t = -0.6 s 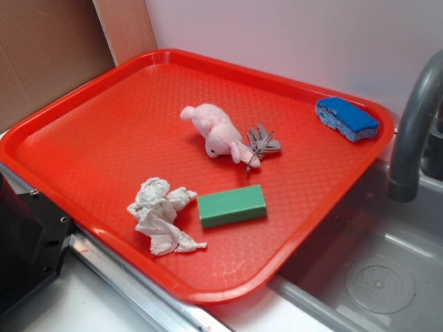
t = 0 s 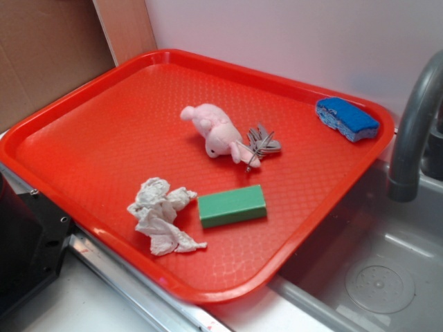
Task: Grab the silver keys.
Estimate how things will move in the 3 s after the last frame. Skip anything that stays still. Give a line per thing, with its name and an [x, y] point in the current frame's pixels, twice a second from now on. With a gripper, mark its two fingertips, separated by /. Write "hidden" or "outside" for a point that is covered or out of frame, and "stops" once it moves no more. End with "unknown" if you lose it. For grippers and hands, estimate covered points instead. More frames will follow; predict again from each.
silver keys on a ring: [262, 144] [262, 144] [260, 144] [255, 143] [248, 132] [201, 70] [123, 12]
pink plush bunny: [217, 133] [217, 133] [218, 133] [219, 132] [213, 133] [209, 138] [210, 142]
robot's right gripper: [43, 4]/[83, 14] [228, 116]/[285, 129] [244, 139]/[292, 161] [256, 149]/[284, 163] [253, 110]/[266, 115] [208, 5]/[220, 6] outside

